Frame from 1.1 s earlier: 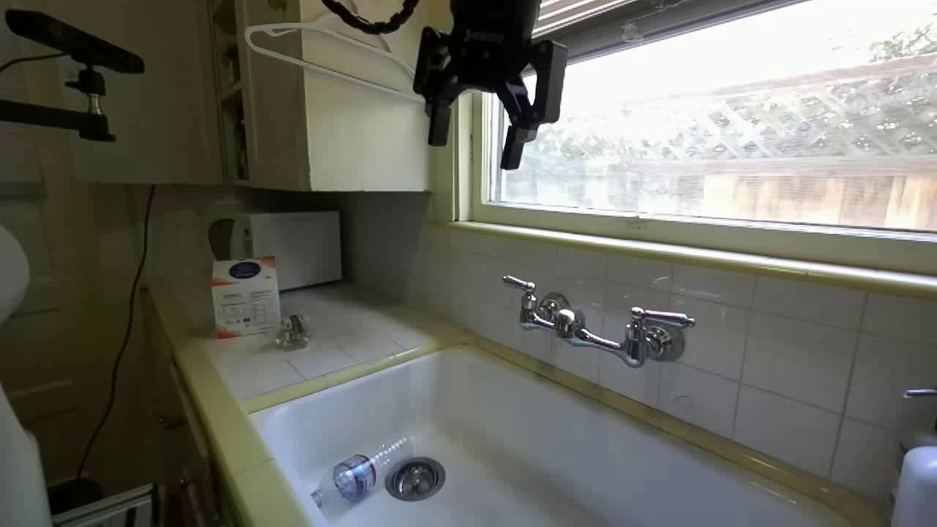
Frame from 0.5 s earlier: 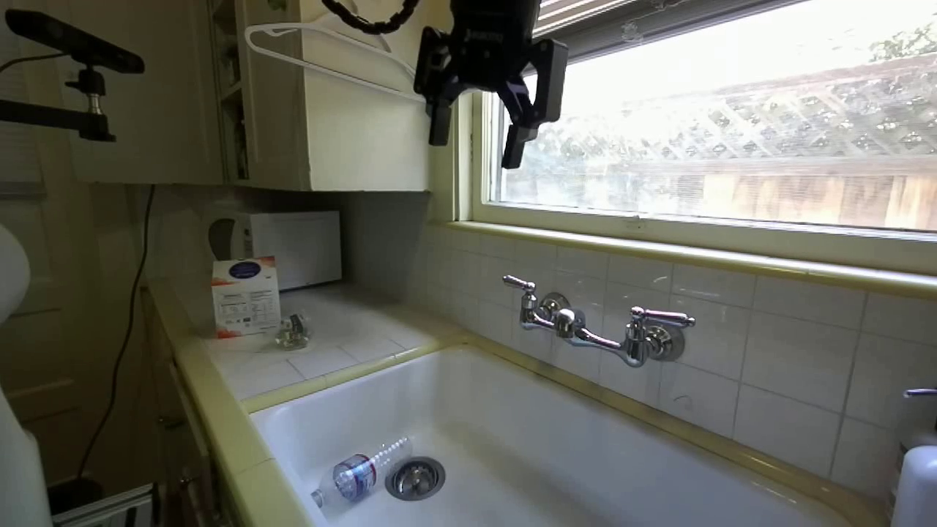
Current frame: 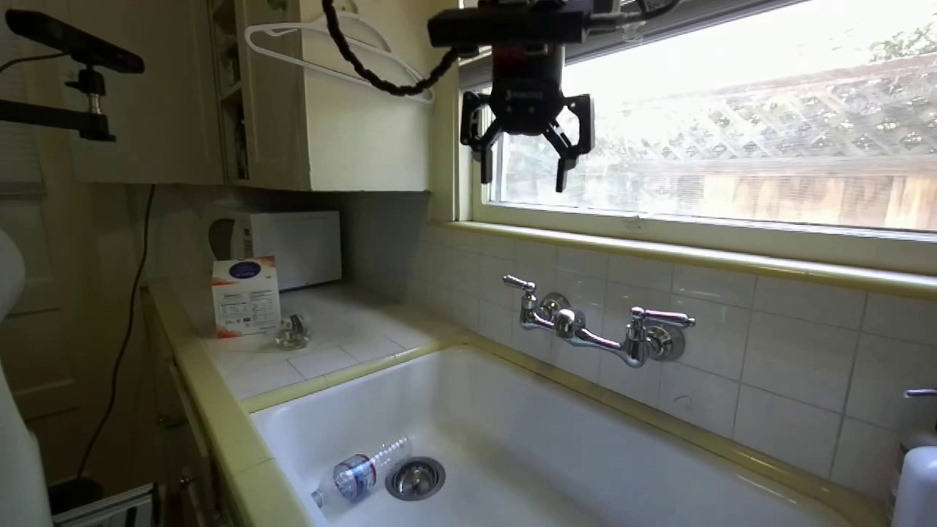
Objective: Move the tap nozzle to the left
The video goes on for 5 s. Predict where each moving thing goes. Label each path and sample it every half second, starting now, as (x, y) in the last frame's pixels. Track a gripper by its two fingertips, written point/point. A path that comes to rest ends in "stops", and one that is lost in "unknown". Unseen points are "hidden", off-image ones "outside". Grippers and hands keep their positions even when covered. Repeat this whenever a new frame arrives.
chrome tap nozzle: (571, 325) (571, 325) (571, 325) (571, 325) (571, 325) (570, 325) (567, 325) (557, 325) (549, 324) stops
gripper: (559, 193)/(491, 186) (593, 244)/(527, 240) (616, 268)/(567, 267) (612, 287)/(604, 287) (598, 310)/(597, 310) (587, 323)/(586, 323) (580, 325)/(579, 325) (565, 323)/(564, 323) (554, 322)/(554, 322) (545, 320)/(545, 320) (544, 319)/(543, 319)

